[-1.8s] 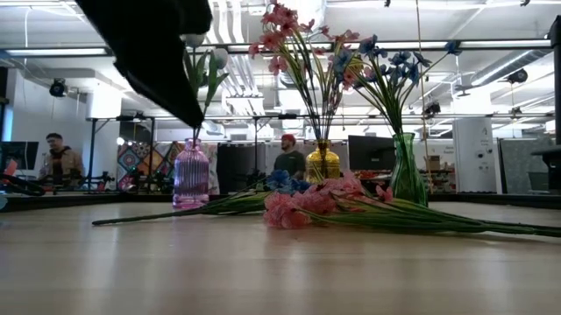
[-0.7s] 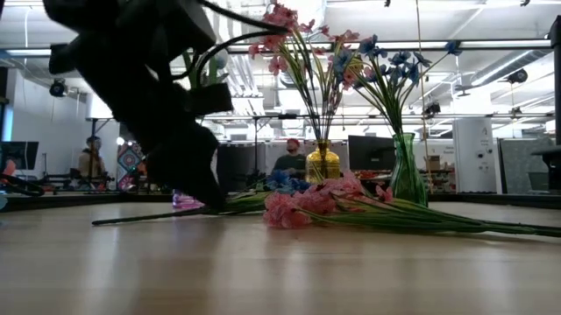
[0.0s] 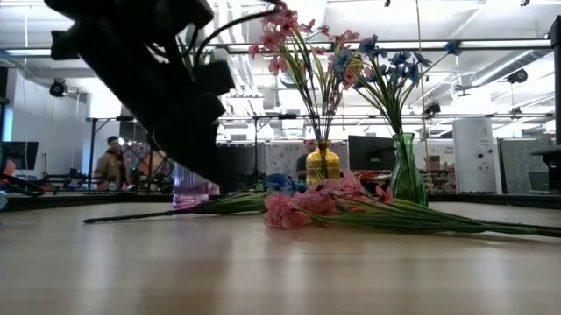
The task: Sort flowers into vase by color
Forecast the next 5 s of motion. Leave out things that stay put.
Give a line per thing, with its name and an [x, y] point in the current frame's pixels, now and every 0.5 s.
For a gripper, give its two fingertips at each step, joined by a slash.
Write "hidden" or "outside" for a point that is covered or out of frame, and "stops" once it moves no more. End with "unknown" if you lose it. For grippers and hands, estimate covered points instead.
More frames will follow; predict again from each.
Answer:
blue flower bunch: [231, 200] [231, 200] [228, 200] [227, 188] [235, 140] hidden hidden hidden hidden hidden hidden
robot's left gripper: [224, 183]/[230, 186] [207, 193]/[216, 201] [194, 212]/[197, 214] [187, 207]/[187, 207] [185, 129]/[185, 129] outside outside outside outside outside [310, 0]/outside

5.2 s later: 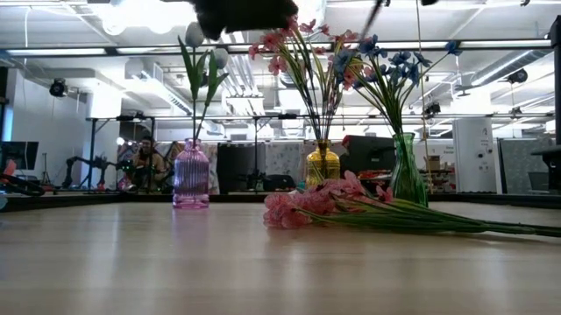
blue flower bunch: hidden [423, 5] [420, 11] [417, 20] [414, 24] [413, 31] [412, 43] [411, 49] [411, 54] [410, 70] [410, 88]
robot's left gripper: [288, 22]/[296, 10] [266, 47]/[273, 37] [265, 51]/[273, 43] stops
robot's right gripper: outside outside [401, 19]/[401, 19] [399, 31]/[399, 31] [396, 31]/[396, 31] [396, 37]/[396, 37] [396, 47]/[396, 47] [396, 50]/[396, 50] [395, 51]/[398, 52] [389, 48]/[404, 54] [386, 39]/[405, 49]

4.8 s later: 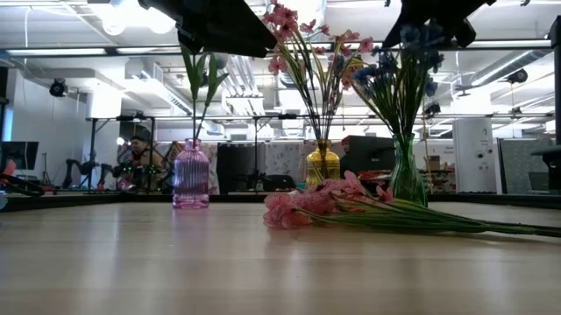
pink flower bunch: [377, 211] [377, 211] [377, 211] [377, 211] [377, 211] [377, 211] [377, 211] [377, 211] [377, 211] [373, 214] [364, 216]
robot's left gripper: [265, 53]/[273, 45] [264, 53]/[272, 46] [264, 54]/[272, 46] [264, 54]/[272, 46] [256, 59]/[261, 52] [263, 27]/[267, 10] [223, 19]/outside [212, 21]/outside [186, 29]/outside [189, 31]/outside [196, 33]/[190, 4]
robot's right gripper: [385, 44]/[403, 53] [388, 27]/[406, 39] outside/[403, 14] outside outside outside/[537, 51] [468, 121]/[455, 132] [423, 176]/[416, 168] [477, 203]/[462, 187] [481, 257]/[470, 242] [481, 257]/[475, 250]

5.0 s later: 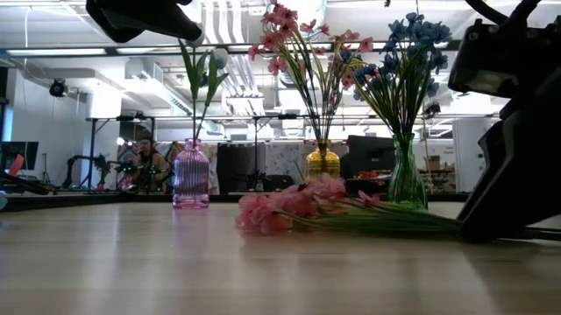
pink flower bunch: [364, 216] [365, 179] [368, 80] hidden hidden hidden hidden hidden hidden [345, 2] [344, 2]
robot's left gripper: [196, 33]/[190, 4] [205, 34]/[201, 6] [199, 10]/outside outside outside outside outside outside outside outside outside
robot's right gripper: [481, 257]/[475, 250] [463, 165]/[462, 166] [445, 40]/[444, 41] outside outside outside outside outside outside outside outside

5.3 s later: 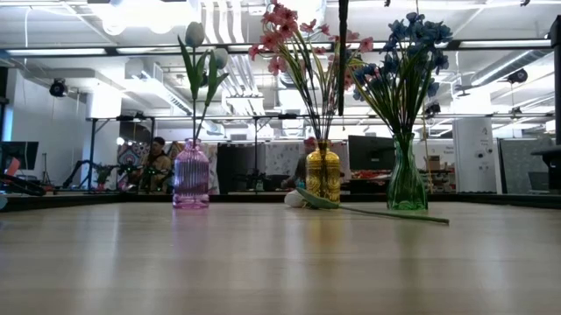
pink flower bunch: [344, 2] hidden [321, 2] [324, 4] [326, 6] [327, 8] [326, 10] [325, 13] [320, 24] [319, 30] [319, 35]
robot's left gripper: outside outside [248, 4]/outside outside [231, 13]/[227, 8] [228, 19]/[228, 19] outside outside outside [239, 6]/[228, 1] [238, 24]/[229, 19]
robot's right gripper: outside outside outside outside [330, 8]/[330, 8] [329, 15]/[330, 16] [324, 16]/[324, 16] [325, 24]/[326, 25] [317, 39]/[318, 39] [316, 44]/[317, 44] [316, 51]/[317, 51]

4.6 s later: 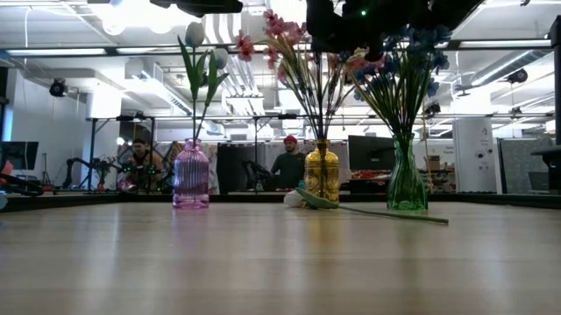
pink flower bunch: [319, 31] [319, 36] [320, 42] [320, 39] [322, 31] [324, 28] [323, 26] [323, 26] [320, 34] [321, 43] [323, 51]
robot's left gripper: [238, 8]/[228, 3] [239, 24]/[229, 19] [239, 23]/[230, 18] [239, 23]/[230, 18] [239, 27]/[230, 23] [239, 28]/[231, 23] [239, 28]/[231, 24] [238, 29]/[230, 25] [237, 33]/[229, 29] stops
robot's right gripper: [316, 46]/[317, 46] [316, 50]/[317, 50] [316, 55]/[317, 55] [311, 50]/[319, 53] [313, 31]/[325, 37] [315, 26]/[325, 31] [317, 25]/[318, 25] [316, 26]/[317, 26] [311, 39]/[311, 39] [313, 46]/[314, 46] [317, 57]/[317, 57]

